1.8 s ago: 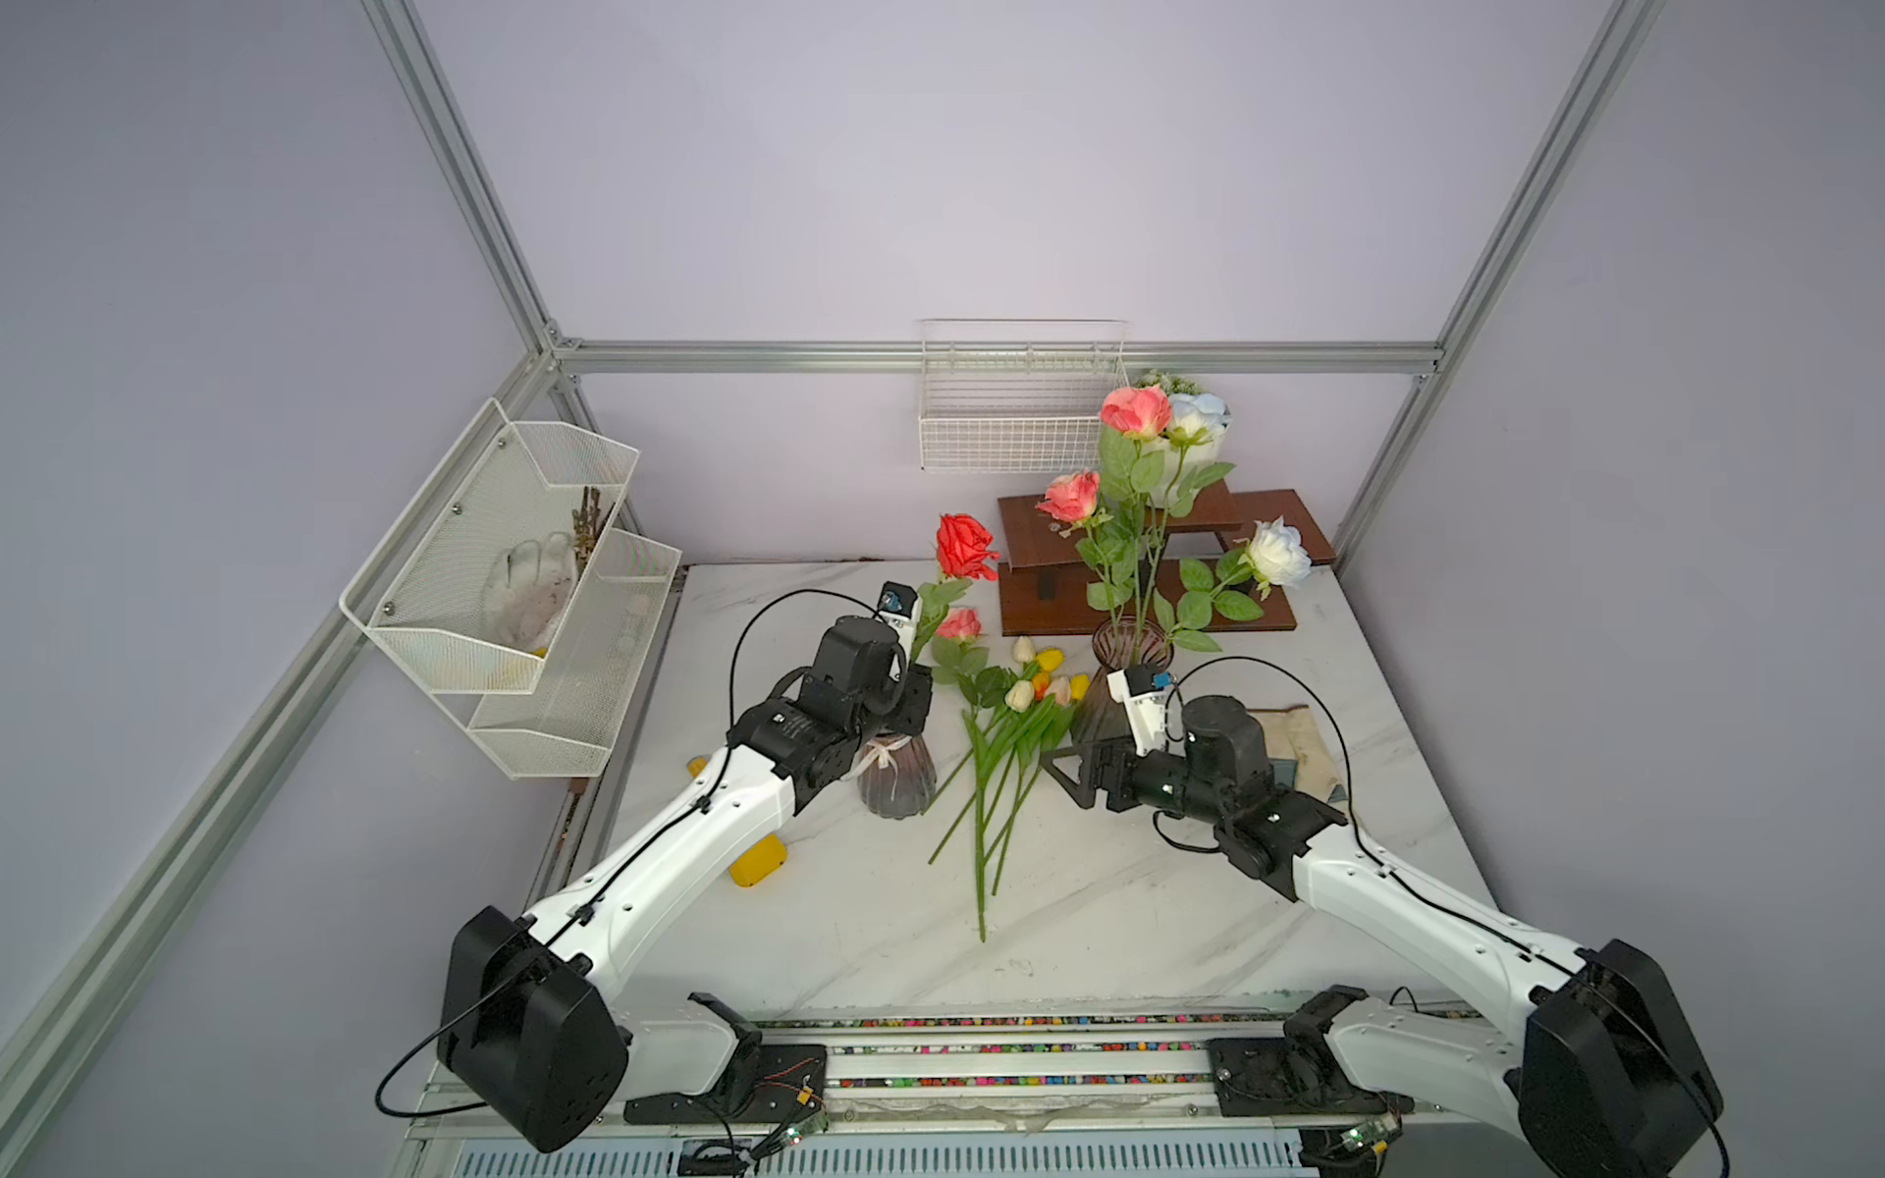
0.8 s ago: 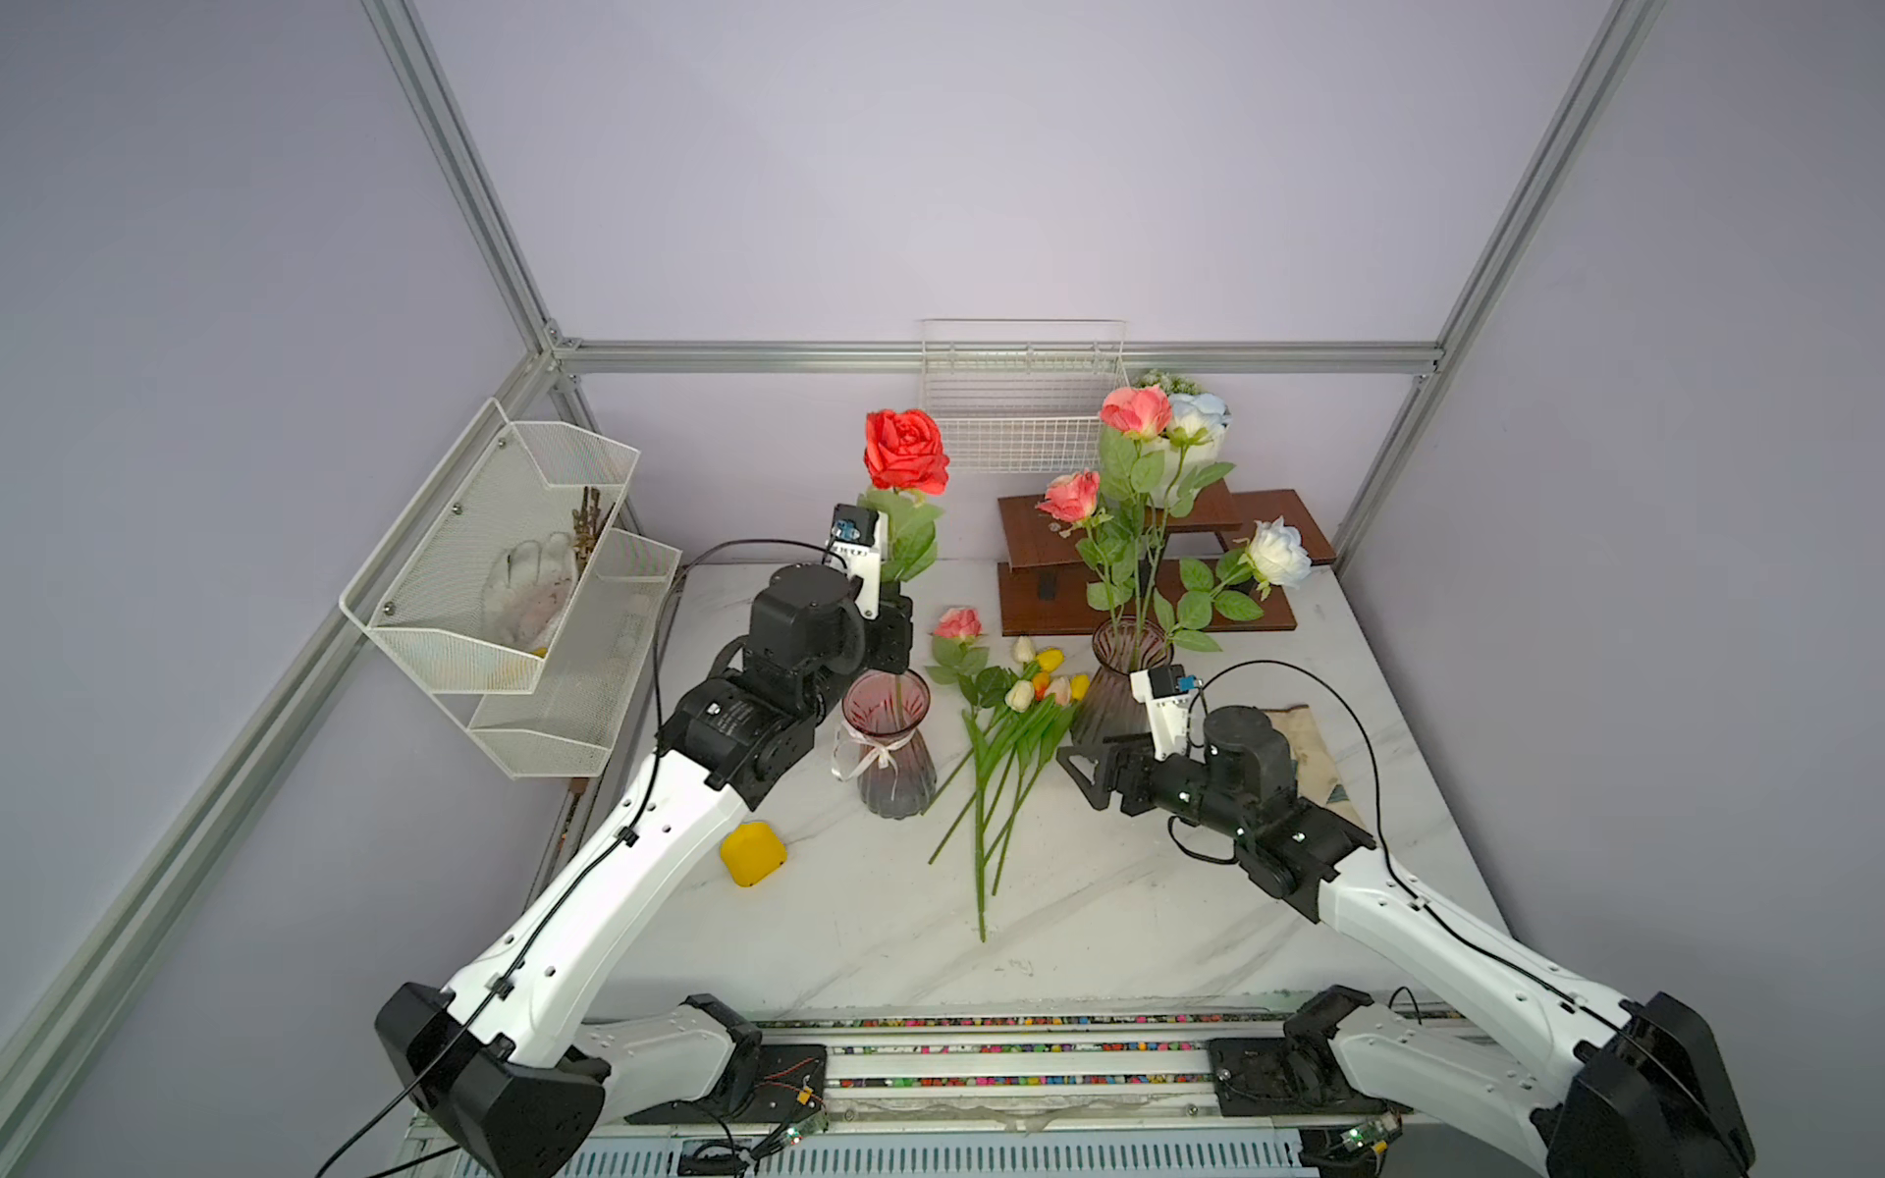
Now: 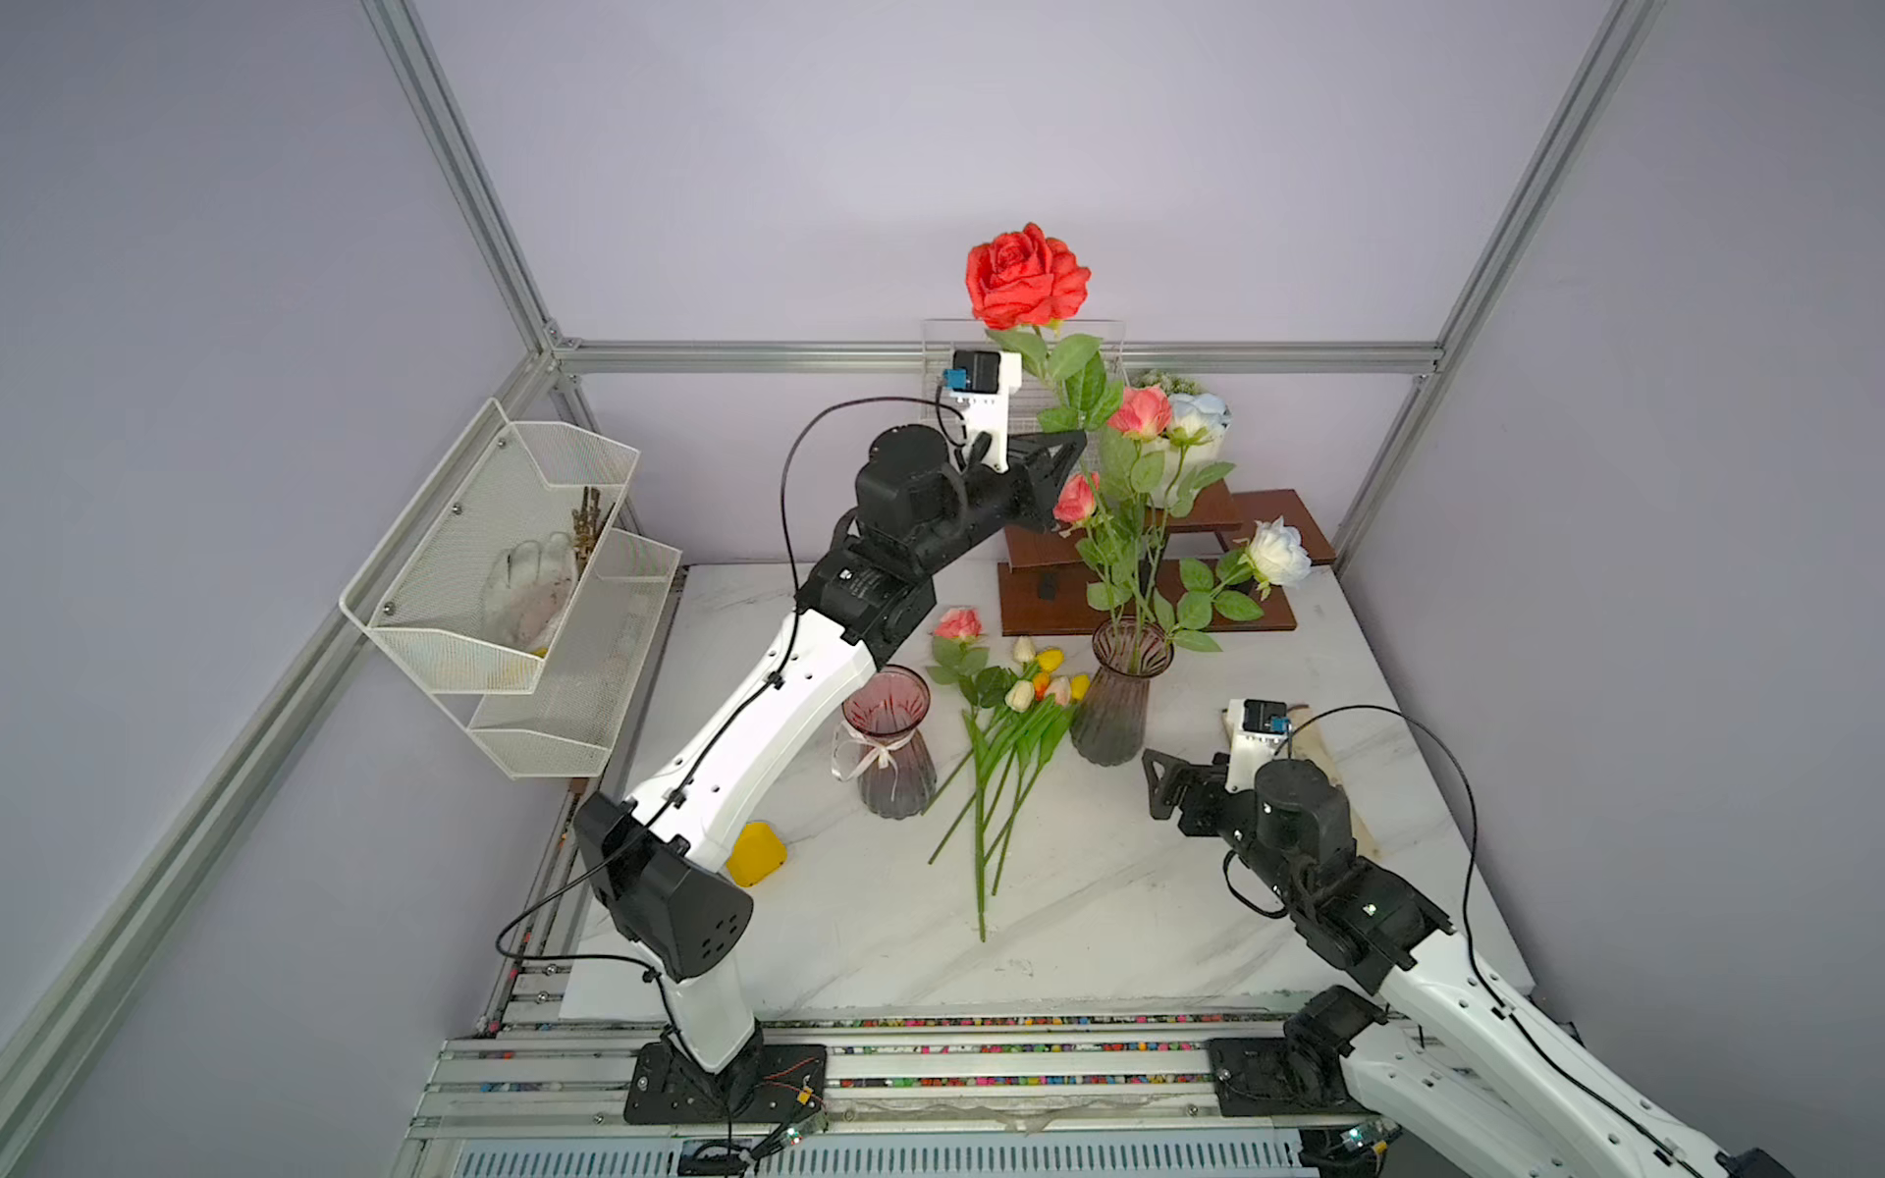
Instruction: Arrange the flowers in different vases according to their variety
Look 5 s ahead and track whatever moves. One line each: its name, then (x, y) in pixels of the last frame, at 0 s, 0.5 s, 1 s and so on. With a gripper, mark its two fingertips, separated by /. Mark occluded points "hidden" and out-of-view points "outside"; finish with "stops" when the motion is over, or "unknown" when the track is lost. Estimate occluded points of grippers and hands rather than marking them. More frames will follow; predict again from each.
red rose: (1054, 368) (1119, 471) (1128, 554) (1119, 548) (1119, 548) (1119, 548) (1119, 548) (1119, 548) (1119, 548) (1126, 552) (1138, 559)
pink rose: (966, 713) (966, 713) (966, 713) (966, 713) (965, 712) (959, 694) (980, 592) (1143, 394) (1186, 346) (1171, 421) (1180, 512)
robot's left gripper: (1080, 434)/(1083, 434) (1119, 521)/(1122, 522) (1065, 582)/(1137, 611) (896, 646)/(980, 673) (817, 772)/(896, 773) (810, 791)/(887, 786) (810, 790)/(886, 785) (829, 792)/(903, 790) (858, 800)/(930, 803) (933, 812)/(988, 821) (980, 797)/(1019, 804)
robot's right gripper: (1146, 753)/(1215, 758) (1146, 757)/(1215, 760) (1079, 790)/(1126, 784) (999, 788)/(1025, 784) (955, 784)/(981, 781) (955, 781)/(965, 780) (981, 736)/(986, 735) (1142, 570)/(1148, 569) (1145, 506)/(1152, 505) (1126, 564)/(1148, 561) (1175, 604)/(1219, 601)

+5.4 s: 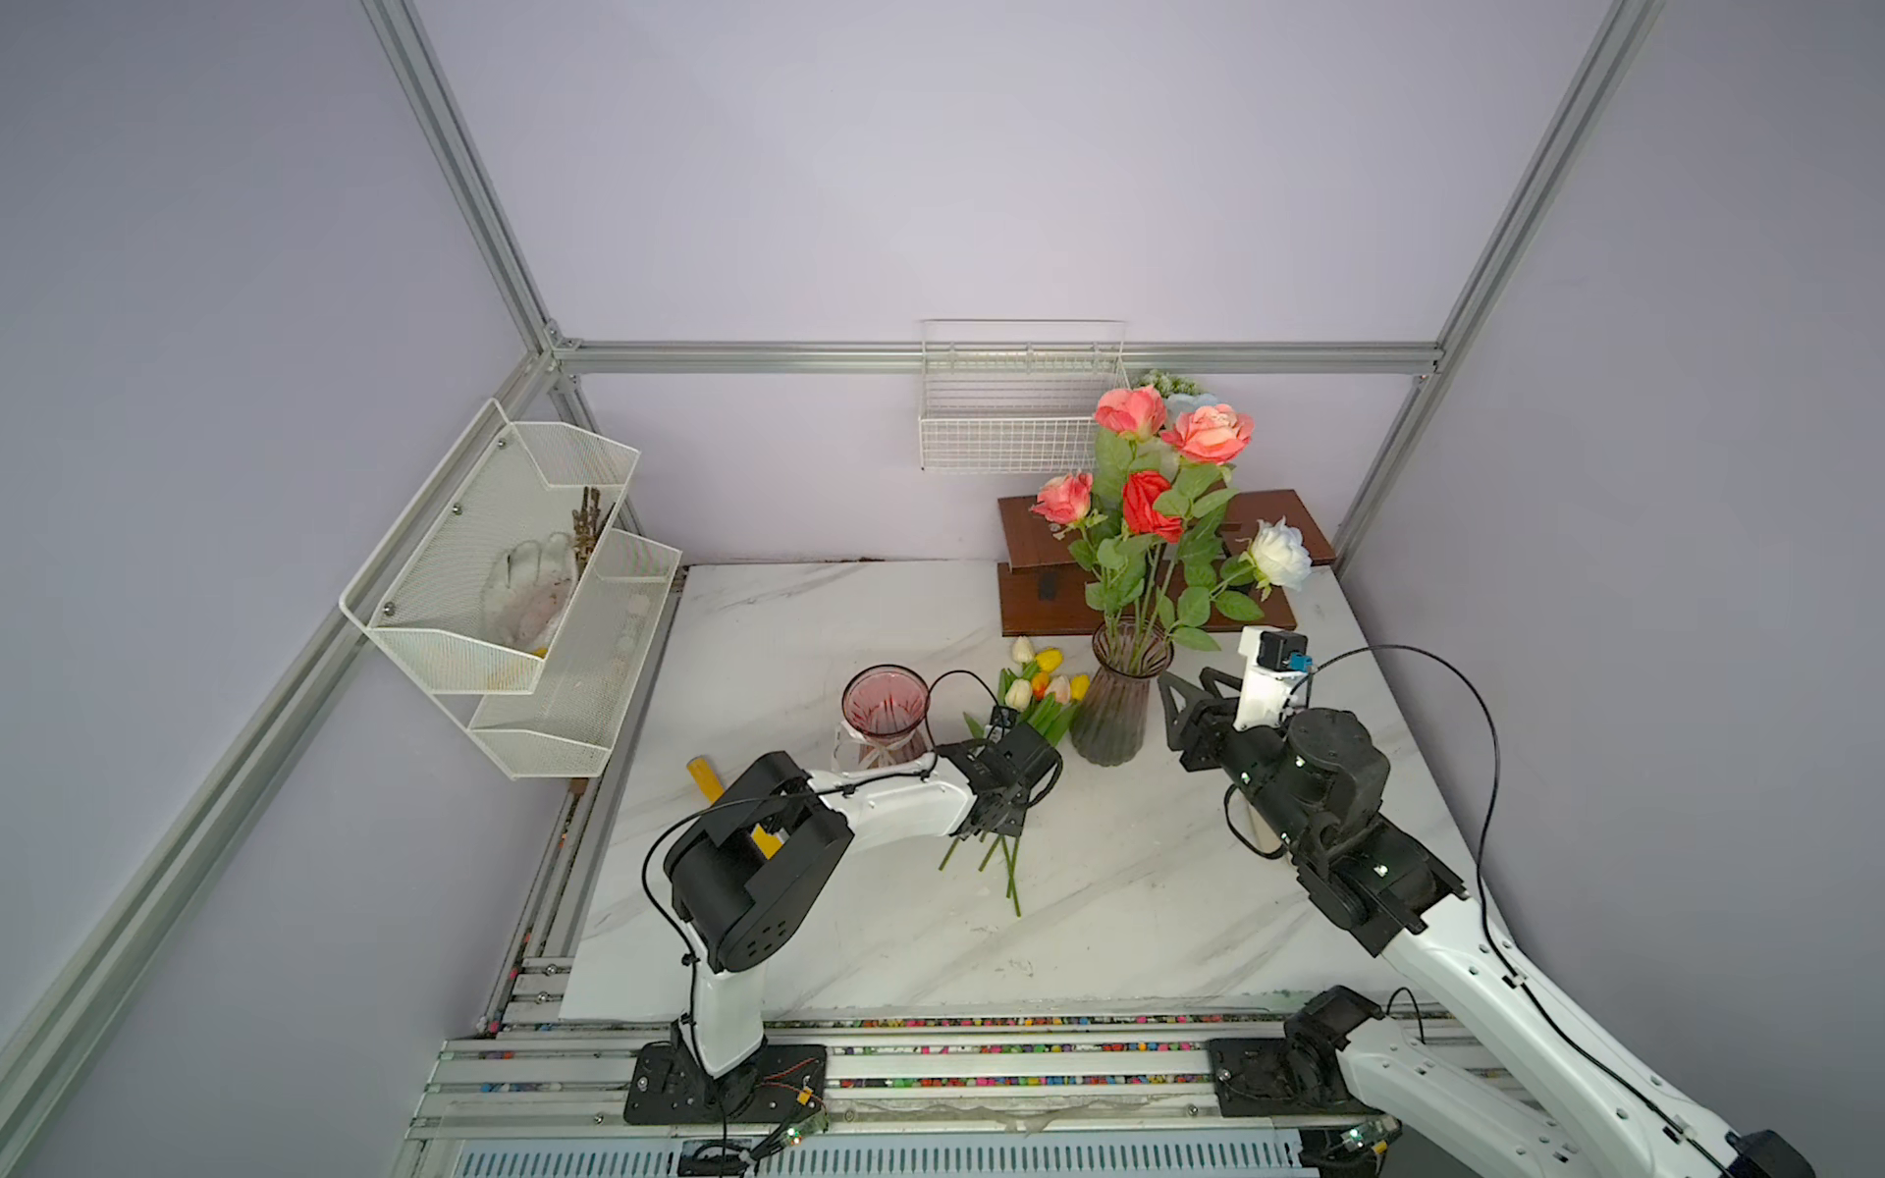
pale pink tulip: (1025, 760) (1001, 748) (1019, 648) (901, 495) (910, 580) (922, 695) stops
orange tulip: (1004, 751) (1007, 751) (1013, 751) (1013, 751) (1013, 751) (1013, 751) (1013, 751) (1013, 751) (1011, 749) (1013, 628) (928, 525)
robot's left gripper: (977, 796)/(996, 801) (980, 792)/(982, 793) (984, 733)/(986, 734) (892, 597)/(895, 598) (880, 654)/(907, 658) (906, 670)/(963, 684) (1001, 760)/(1041, 772) (1010, 765)/(1030, 769) (1023, 771)/(1026, 772) (1011, 678)/(1014, 679) (925, 592)/(927, 592)
robot's right gripper: (1161, 675)/(1202, 672) (1147, 699)/(1185, 696) (1127, 724)/(1163, 720) (1110, 742)/(1145, 738) (1083, 762)/(1115, 756) (1086, 771)/(1120, 767) (1119, 756)/(1160, 756) stops

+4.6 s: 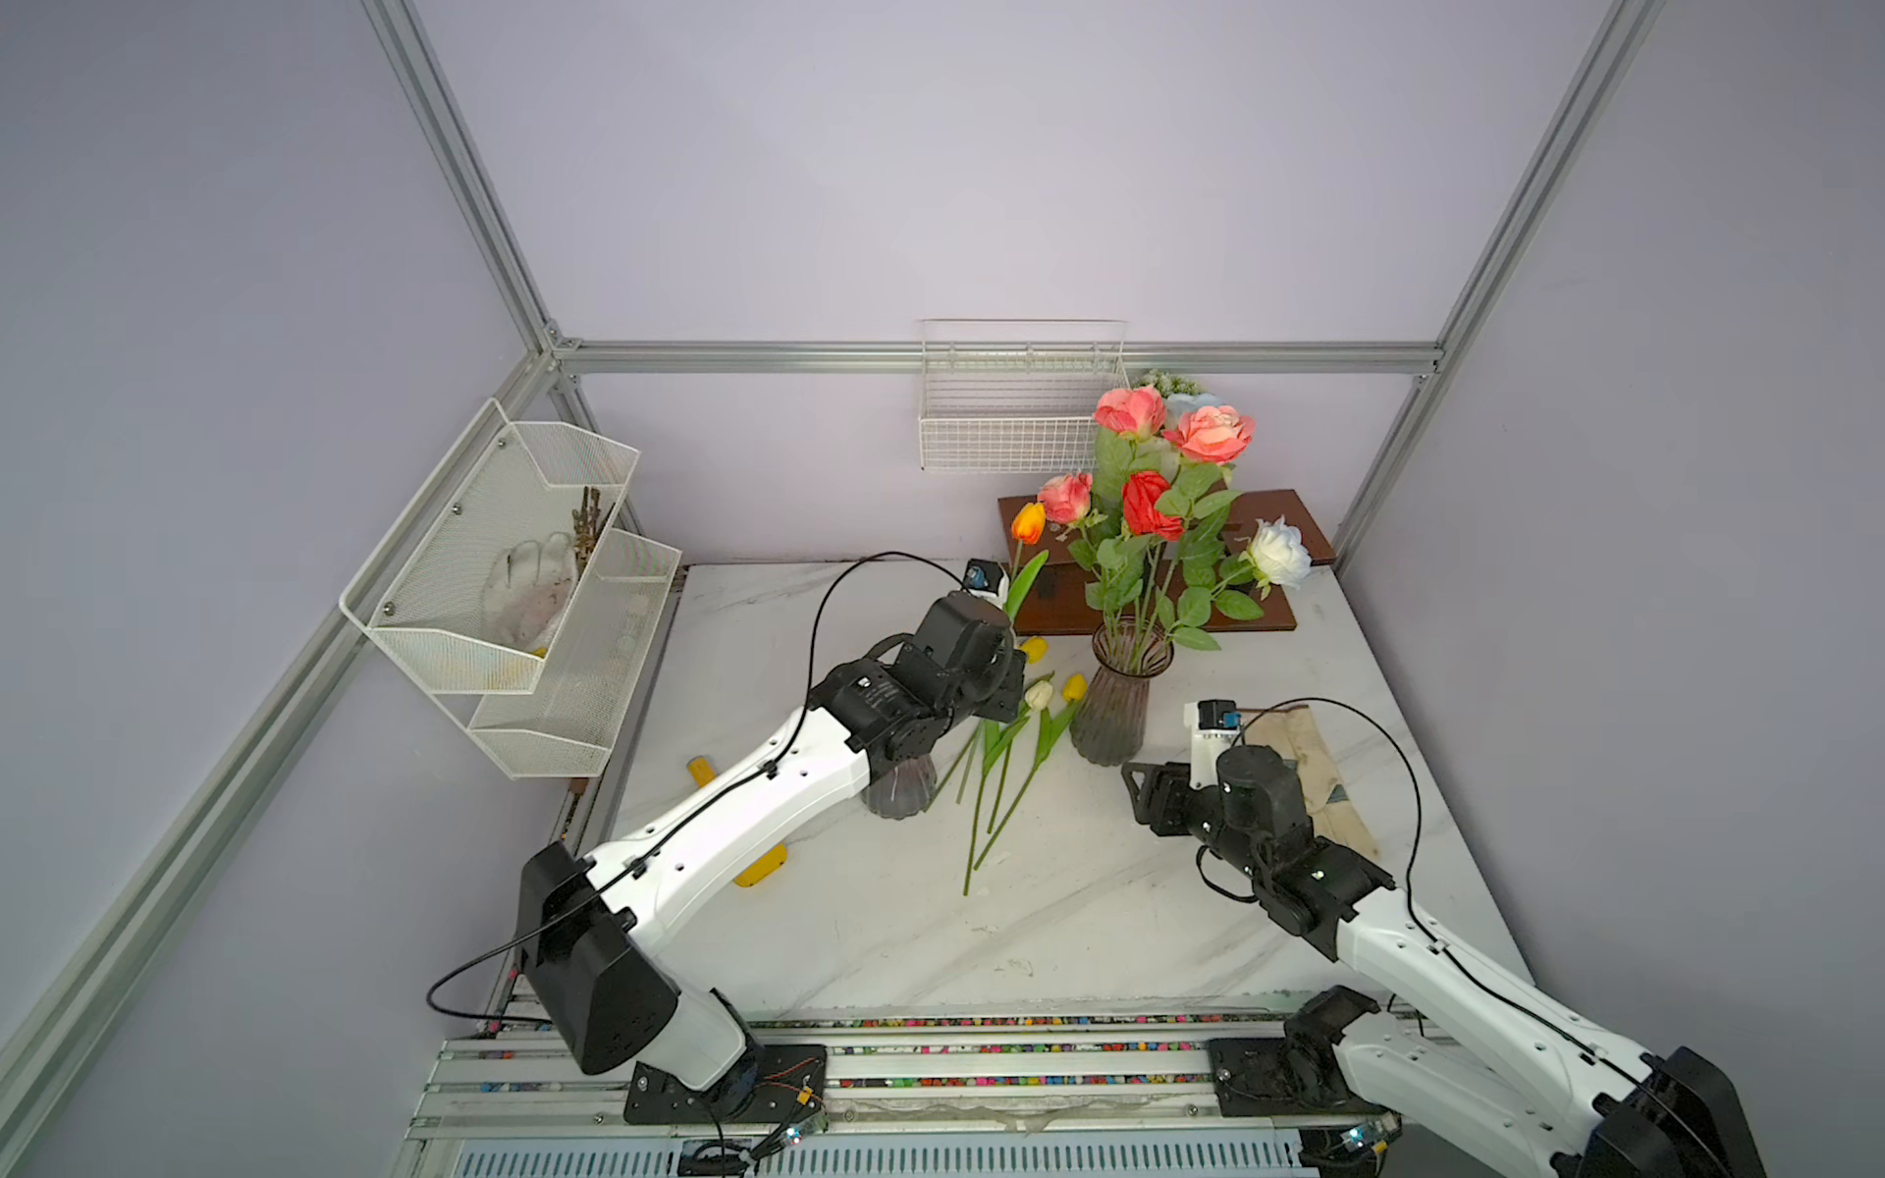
orange tulip: (1013, 598) (907, 507) (912, 619) (906, 708) (905, 725) stops
white tulip: (998, 766) (998, 766) (998, 766) (998, 766) (998, 766) (998, 766) (1000, 766) (1008, 750) (1003, 661) (907, 545) (866, 522)
robot's left gripper: (999, 660)/(1001, 661) (906, 577)/(908, 578) (884, 620)/(915, 625) (872, 668)/(942, 684) (950, 777)/(988, 790) (987, 793)/(1019, 805) (972, 789)/(992, 793) (989, 793)/(992, 793) (979, 716)/(982, 716) (870, 607)/(873, 608) (856, 586)/(858, 587)
robot's right gripper: (1125, 766)/(1167, 767) (1119, 767)/(1159, 768) (1115, 770)/(1155, 771) (1112, 769)/(1152, 770) (1113, 768)/(1153, 769) (1115, 767)/(1156, 768) (1116, 768)/(1157, 768) (1116, 768)/(1156, 768) (1088, 780)/(1133, 779) (1029, 770)/(1076, 768) (1003, 777)/(1054, 775)

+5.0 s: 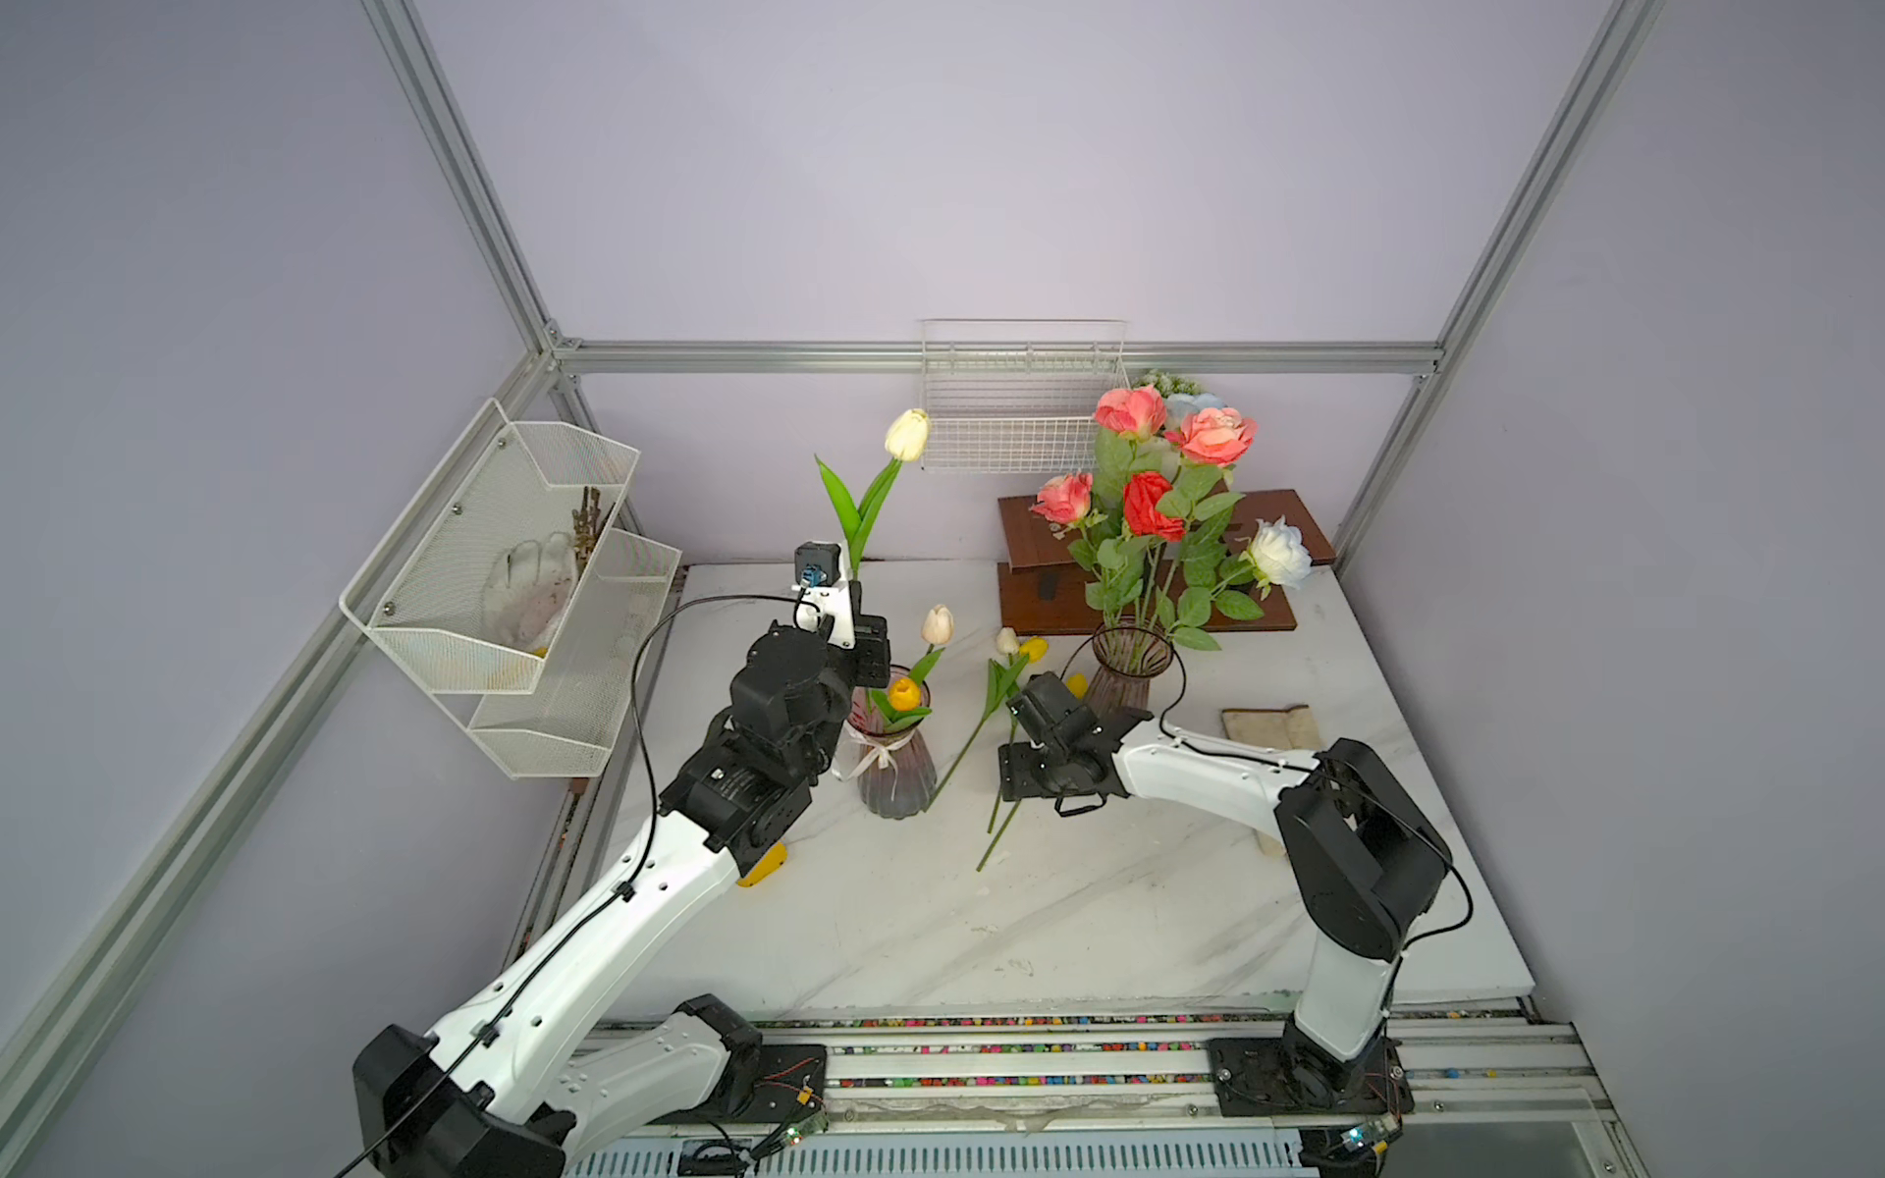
white tulip: (866, 518) (872, 568) (892, 683) (920, 700) (925, 706) (925, 707) (926, 708) (931, 716) (931, 716) (929, 716) (903, 702)
yellow tulip: (1040, 754) (1040, 754) (1040, 760) (1029, 735) (1020, 533) (937, 426) (852, 558) (877, 699) (875, 683) (874, 682) (849, 670)
robot's left gripper: (854, 585)/(857, 585) (860, 626)/(863, 626) (837, 639)/(892, 649) (784, 656)/(868, 656) (721, 723)/(800, 693) (710, 755)/(781, 716) (704, 752)/(775, 712) (714, 760)/(783, 721) (735, 814)/(799, 775) (735, 820)/(798, 782) (754, 820)/(816, 788)
robot's right gripper: (1003, 776)/(1053, 774) (1019, 781)/(1051, 781) (1026, 779)/(1039, 781) (1027, 766)/(1031, 766) (1005, 602)/(1008, 602) (905, 496)/(909, 495) (853, 610)/(860, 605) (914, 601)/(952, 561) (993, 772)/(1012, 757) (921, 783)/(933, 777) (869, 755)/(880, 752)

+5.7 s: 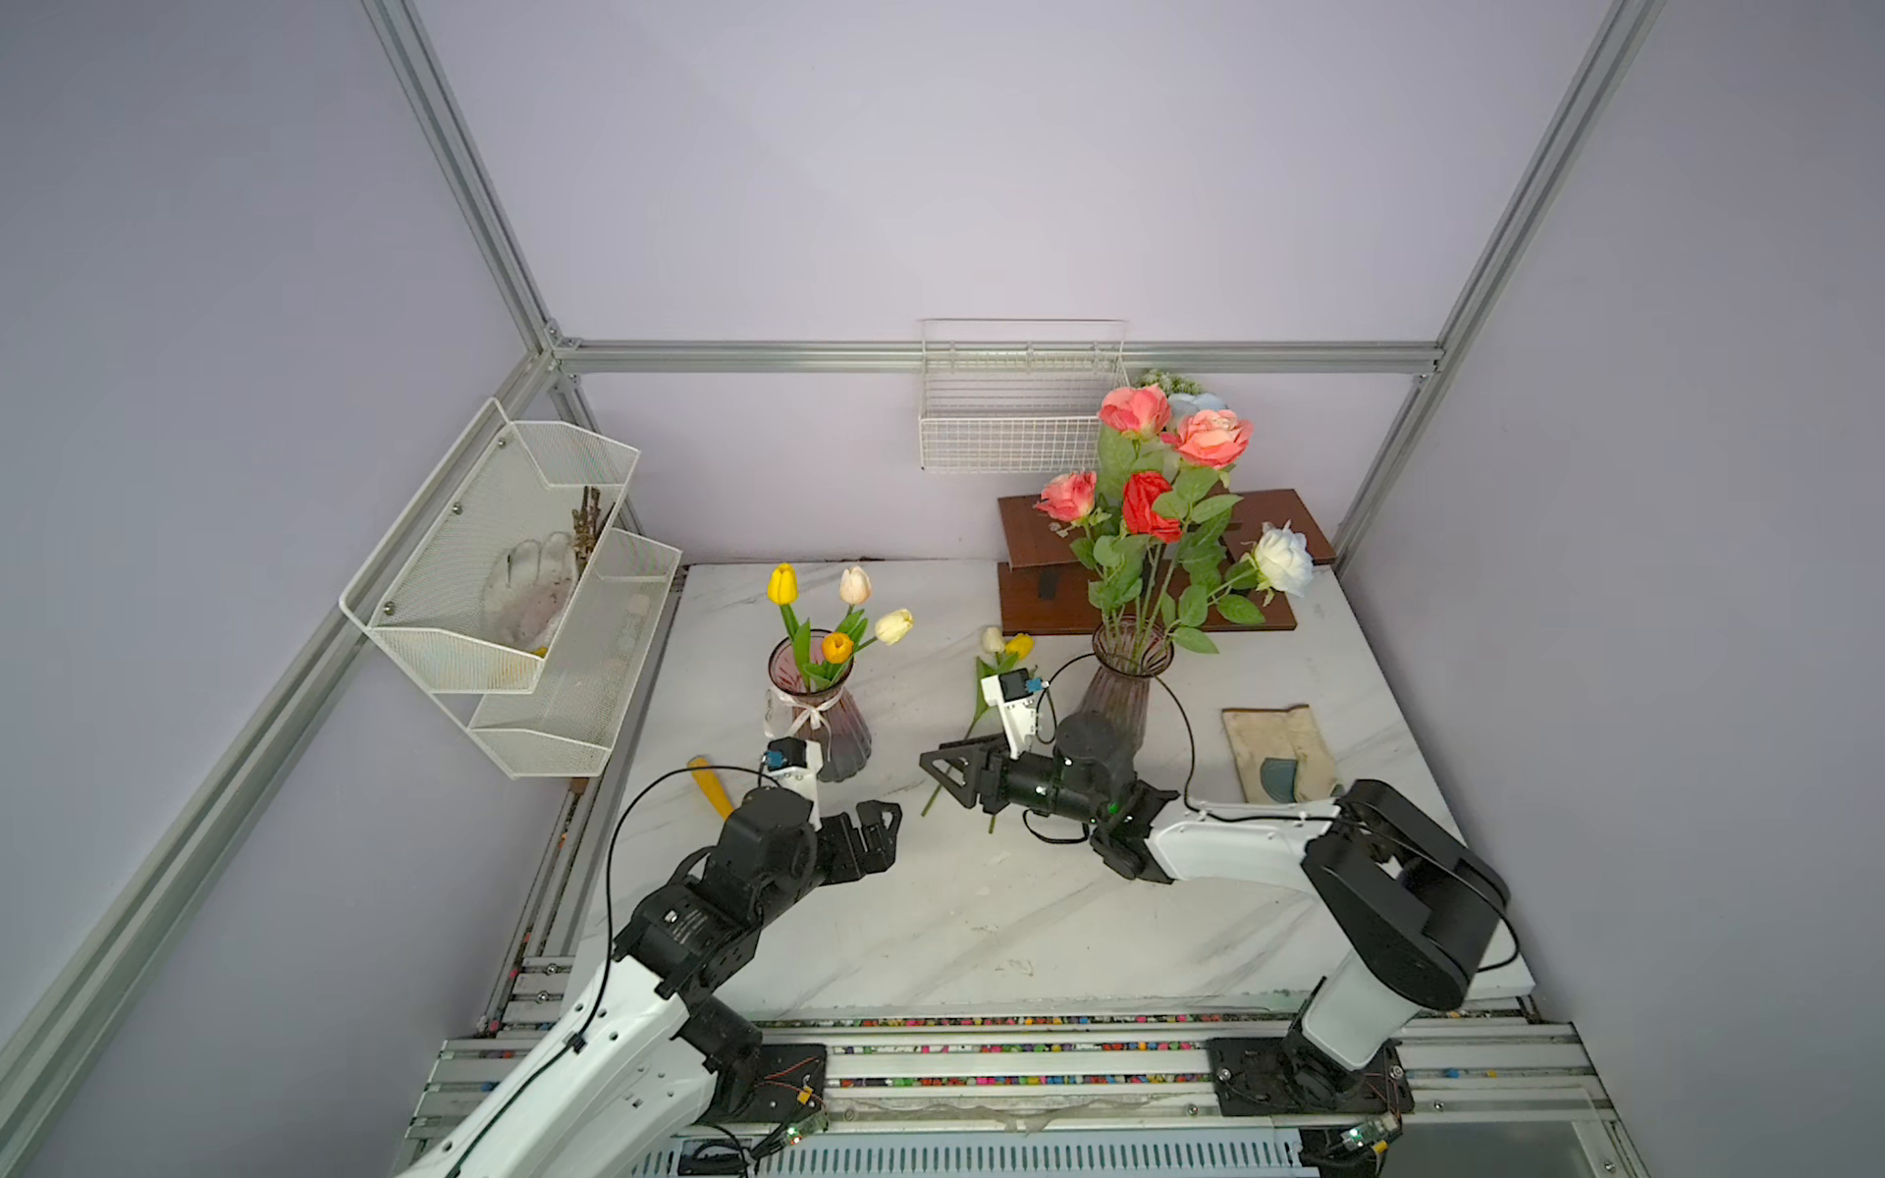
yellow tulip: (984, 707) (984, 707) (984, 707) (984, 710) (982, 650) (872, 538) (738, 487) (744, 520) (744, 518) (745, 496) (784, 577)
robot's left gripper: (831, 824)/(900, 812) (923, 787)/(997, 796) (958, 735)/(1000, 744) (969, 736)/(981, 740) (976, 718)/(978, 719) (880, 614)/(883, 614) (758, 571)/(760, 570) (770, 599)/(772, 599) (781, 610)/(783, 610) (765, 553)/(767, 553) (791, 603)/(806, 604)
robot's right gripper: (923, 761)/(941, 752) (1070, 774)/(1122, 766) (1122, 785)/(1190, 780) (1121, 793)/(1190, 787) (1104, 802)/(1171, 796) (1048, 779)/(1112, 771) (985, 731)/(1049, 726) (975, 724)/(1021, 720) (991, 731)/(1025, 729) (994, 731)/(1018, 730) (1002, 736)/(1004, 736)

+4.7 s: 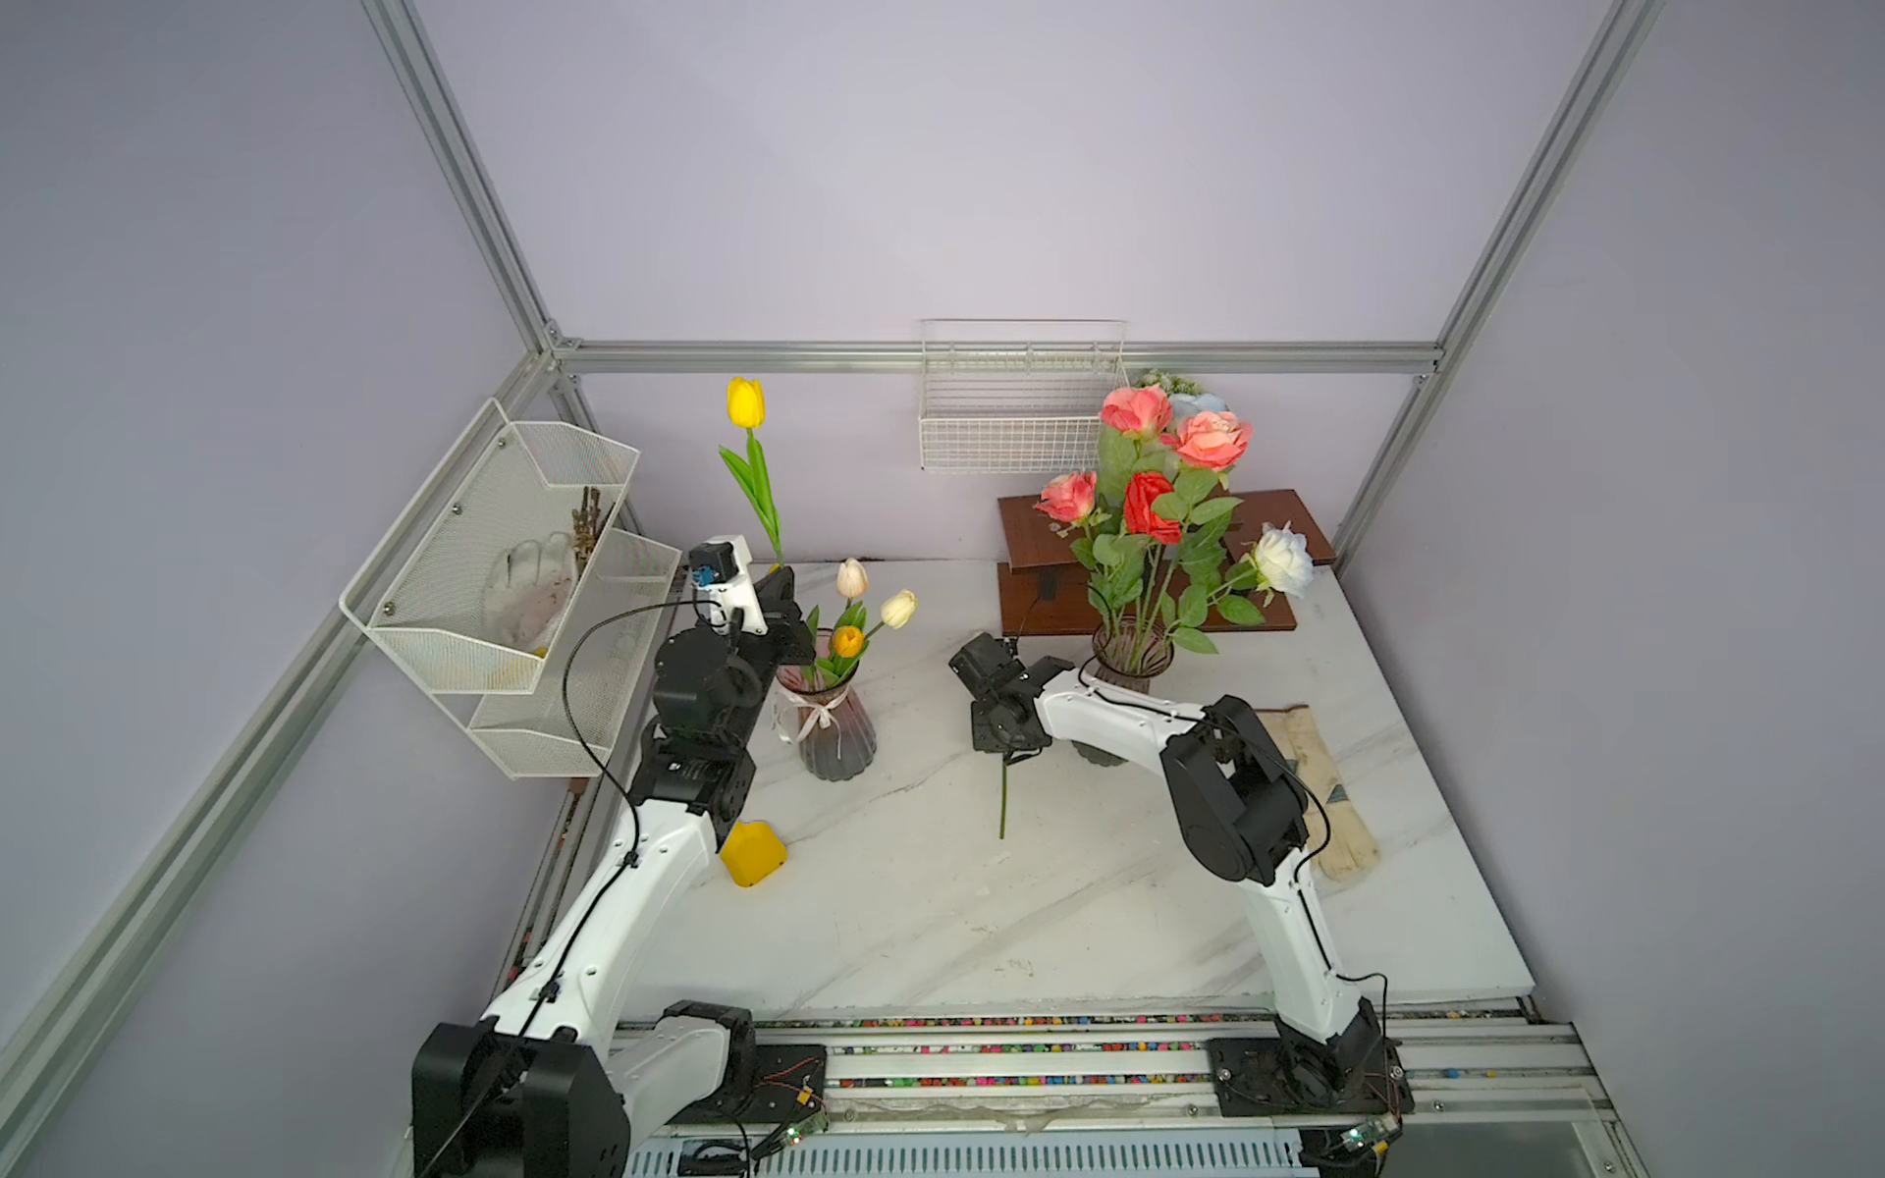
yellow tulip: (757, 495) (798, 624) (798, 651) stops
white tulip: (998, 710) (997, 687) (976, 559) (875, 439) (809, 451) (797, 521) (808, 597) stops
robot's left gripper: (787, 572)/(789, 572) (758, 603)/(827, 605) (695, 678)/(773, 661) (719, 819)/(778, 779) (718, 837)/(773, 795) (716, 840)/(771, 797) (694, 827)/(755, 783) (682, 813)/(756, 776) (671, 793)/(747, 763) (695, 740)/(769, 724) (714, 732)/(787, 724)
robot's right gripper: (996, 733)/(1015, 733) (1006, 741)/(1007, 741) (984, 614)/(986, 614) (871, 503)/(873, 503) (808, 501)/(810, 500) (792, 584)/(823, 566) (916, 592)/(984, 542) (1046, 764)/(1113, 716) (1178, 720)/(1258, 724) (1227, 717)/(1304, 736) (1200, 701)/(1275, 708)

